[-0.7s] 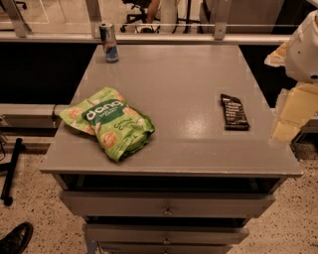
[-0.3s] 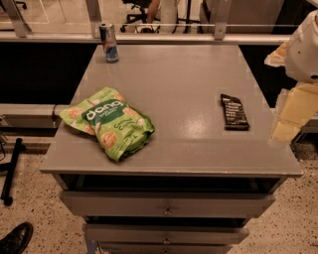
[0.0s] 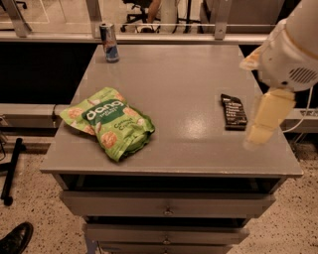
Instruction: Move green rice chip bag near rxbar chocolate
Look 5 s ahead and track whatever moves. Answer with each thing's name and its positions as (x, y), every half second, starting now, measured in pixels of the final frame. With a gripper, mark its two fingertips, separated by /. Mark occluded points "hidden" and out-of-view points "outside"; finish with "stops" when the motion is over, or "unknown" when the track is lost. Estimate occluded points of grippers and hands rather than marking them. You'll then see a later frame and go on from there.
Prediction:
green rice chip bag: (108, 123) (108, 123) (108, 123) (107, 124) (105, 120) (103, 114) (106, 97) (110, 81) (113, 78) (159, 61) (199, 57)
robot gripper: (241, 66)/(250, 147) (193, 79)/(200, 155) (151, 93)/(155, 163) (127, 105)/(127, 160) (117, 108)/(115, 152) (114, 107)/(112, 142) (117, 92)/(115, 124) (121, 76)/(119, 109) (123, 74)/(122, 106) (168, 57)/(166, 87) (208, 53)/(206, 81)

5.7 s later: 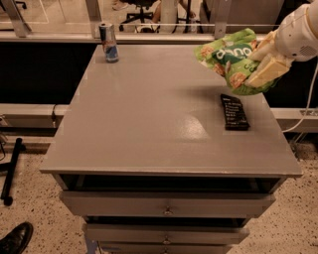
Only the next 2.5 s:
green rice chip bag: (238, 62) (240, 72) (239, 74) (242, 81) stops
robot gripper: (249, 57)/(247, 84) (252, 67)/(252, 92) (251, 69)/(252, 94) (251, 54)/(259, 95) (252, 44)/(269, 105) (261, 36)/(270, 107)

